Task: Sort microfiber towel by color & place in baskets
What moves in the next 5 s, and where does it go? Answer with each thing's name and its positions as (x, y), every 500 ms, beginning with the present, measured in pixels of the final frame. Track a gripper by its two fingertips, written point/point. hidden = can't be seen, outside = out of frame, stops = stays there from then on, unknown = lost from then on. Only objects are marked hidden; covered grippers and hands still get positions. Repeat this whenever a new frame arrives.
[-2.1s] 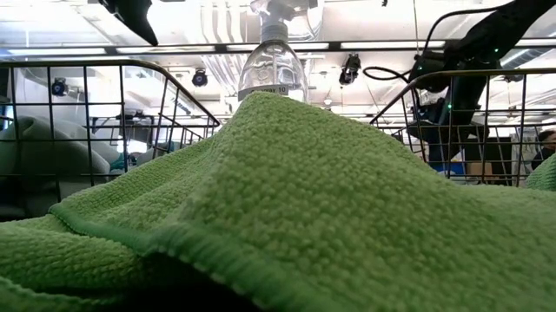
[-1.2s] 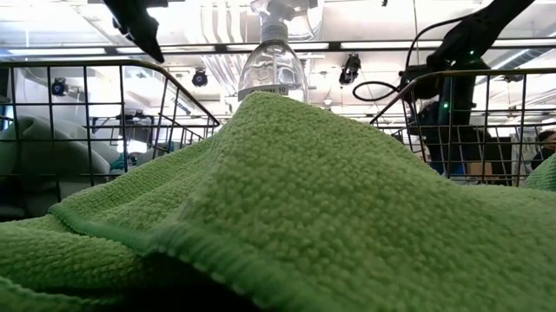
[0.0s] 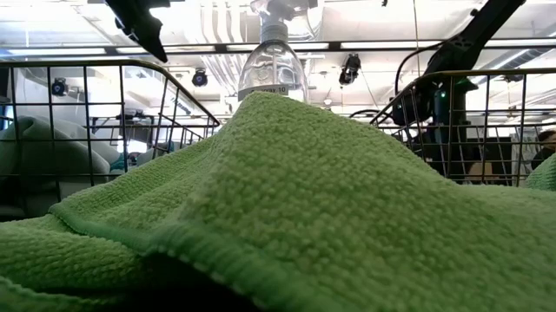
gray towel with teal trim: hidden hidden (359, 123) (333, 101) (318, 92) (308, 90) (298, 87) (286, 83) stops
robot's left gripper: (163, 60)/(165, 61) (162, 61)/(164, 62) (161, 61)/(165, 63) (189, 41)/(190, 37) (221, 37)/(221, 32) (249, 46)/(248, 40) (255, 44)/(254, 38) (256, 42)/(255, 36) (258, 37)/(257, 31) stops
robot's right gripper: (447, 199)/(447, 199) (408, 152)/(408, 152) (362, 77)/(362, 77) (338, 50)/(338, 51) (315, 30)/(315, 30) (306, 27)/(306, 27) (298, 32)/(298, 33) (293, 22)/(293, 22) stops

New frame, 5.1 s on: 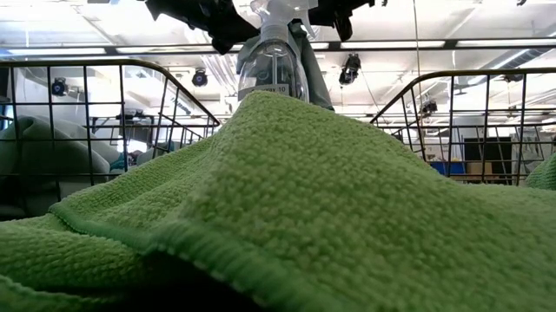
gray towel with teal trim: (285, 82) (278, 82) (255, 78) (229, 73) (202, 68) (170, 51) (126, 58) (96, 76) (96, 89) (98, 102) (108, 111)
robot's left gripper: (258, 34)/(258, 34) (258, 34)/(258, 34) (258, 34)/(258, 34) (246, 25)/(246, 25) outside outside outside outside (72, 15)/(72, 15) (104, 17)/(104, 17) (110, 32)/(107, 23)
robot's right gripper: (291, 19)/(292, 19) (292, 22)/(294, 24) (292, 22)/(295, 27) (298, 31)/(303, 41) (310, 49)/(315, 57) (314, 53)/(318, 61) (325, 64)/(332, 74) (326, 57)/(333, 69) (319, 75)/(328, 86) (317, 88)/(327, 97) (318, 87)/(327, 97)

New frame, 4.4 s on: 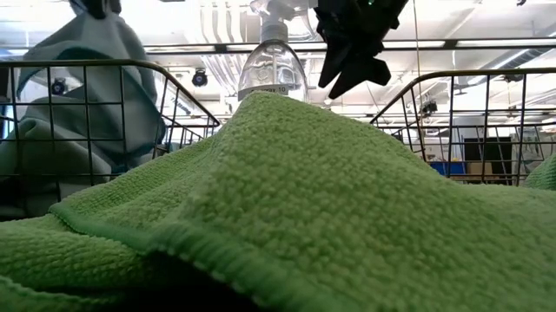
gray towel with teal trim: (96, 100) (106, 110) (117, 119) stops
green microfiber towel: (546, 177) (546, 177) (546, 177) (546, 177) (546, 177) (546, 177) (546, 177) (546, 177) (546, 177) (543, 176) (541, 164)
robot's left gripper: (94, 18)/(94, 18) (114, 27)/(112, 22) (133, 8)/outside outside outside outside outside outside outside outside outside
robot's right gripper: (317, 88)/(327, 98) (318, 87)/(327, 97) (318, 86)/(327, 96) (322, 61)/(329, 78) outside outside outside outside outside outside outside

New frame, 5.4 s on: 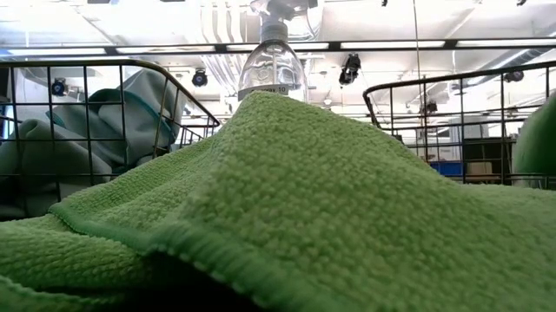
green microfiber towel: (539, 147) (505, 75) (433, 70) (431, 41) (457, 63) (483, 86) (504, 108) (506, 129) (507, 150) (508, 163) (508, 163)

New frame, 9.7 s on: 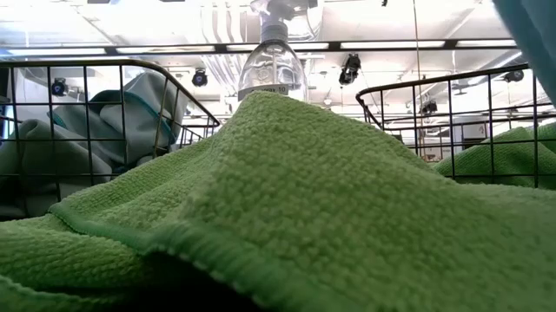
gray towel with teal trim and tag: (535, 39) (423, 70) (339, 80) (275, 71) (261, 69) (257, 67) (252, 64) (251, 62) (265, 62) stops
green microfiber towel: (300, 212) (282, 215) (275, 217) stops

